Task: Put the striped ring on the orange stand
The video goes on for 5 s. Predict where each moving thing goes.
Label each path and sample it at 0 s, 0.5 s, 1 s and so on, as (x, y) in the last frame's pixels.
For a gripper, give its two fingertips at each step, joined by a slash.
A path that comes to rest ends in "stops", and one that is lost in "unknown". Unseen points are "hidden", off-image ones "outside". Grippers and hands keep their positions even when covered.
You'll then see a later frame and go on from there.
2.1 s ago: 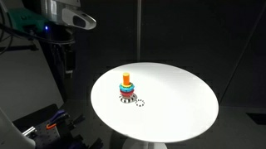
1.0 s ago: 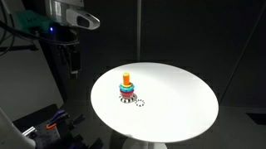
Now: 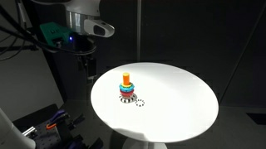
gripper: (88, 84)/(81, 72) (103, 86)/(96, 75) (115, 86)/(109, 77) (125, 85)/(119, 76) (134, 85)/(128, 77) (136, 85)/(130, 77) (136, 86)/(130, 78) (136, 92)/(131, 84) (140, 98)/(135, 89) (142, 100)/(138, 91) (142, 97)/(139, 89)

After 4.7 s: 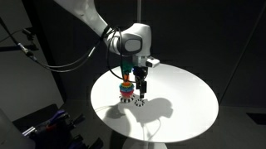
gripper: (142, 98)/(138, 90) (143, 97)/(140, 89) (143, 97)/(141, 90) (143, 97)/(141, 89) (143, 98)/(141, 90) (144, 101)/(142, 93) (146, 103)/(144, 95) (147, 105)/(146, 96) (150, 108)/(149, 99) (152, 110)/(151, 101) (152, 106)/(150, 98)

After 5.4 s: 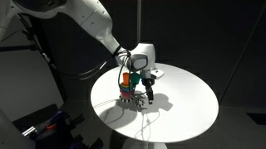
orange stand with stacked colorful rings: (127, 89) (126, 89) (124, 89) (124, 89) (123, 89) (123, 90) (123, 90) stops
gripper: (151, 104)/(149, 96) (148, 105)/(146, 97) (144, 106)/(142, 98) (142, 106)/(141, 98) (142, 107)/(140, 99) (142, 107)/(140, 99) (142, 107)/(140, 99) (141, 108)/(139, 100) (141, 109)/(139, 100) (141, 109)/(140, 101) (142, 107)/(141, 105)

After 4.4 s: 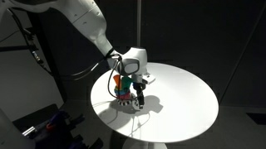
gripper: (141, 109)/(139, 100) (142, 107)/(141, 104) (142, 106)/(142, 105) (142, 108)/(142, 104) (143, 109)/(141, 101) (143, 110)/(141, 101) (142, 109)/(140, 101) (143, 107)/(142, 104) (143, 107)/(143, 106) (144, 109)/(143, 102) (145, 110)/(142, 101)

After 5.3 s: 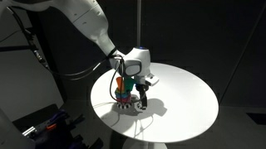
black and white striped ring: (142, 106) (142, 106) (142, 106) (142, 107) (143, 109) (145, 107) (147, 104) (149, 102) (150, 91) (148, 81) (140, 75)
gripper: (144, 110)/(142, 100) (144, 110)/(142, 100) (144, 111)/(142, 101) (143, 111)/(142, 102) (143, 109)/(142, 105) (143, 108)/(143, 107) (144, 107)/(144, 105) (148, 100)/(148, 99) (151, 91)/(151, 89) (148, 79)/(148, 78) (139, 73)/(139, 72)

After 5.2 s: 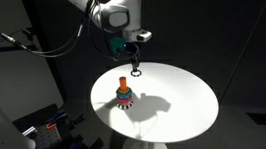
black and white striped ring: (136, 73) (129, 74) (126, 76) (124, 77) (123, 78) stops
gripper: (136, 72)/(135, 71) (128, 73)/(127, 72) (125, 75)/(124, 74) (123, 77)/(123, 76) (123, 78)/(122, 76) (124, 79)/(120, 73) (124, 78)/(119, 72) (122, 78)/(118, 71) (121, 79)/(116, 72) stops

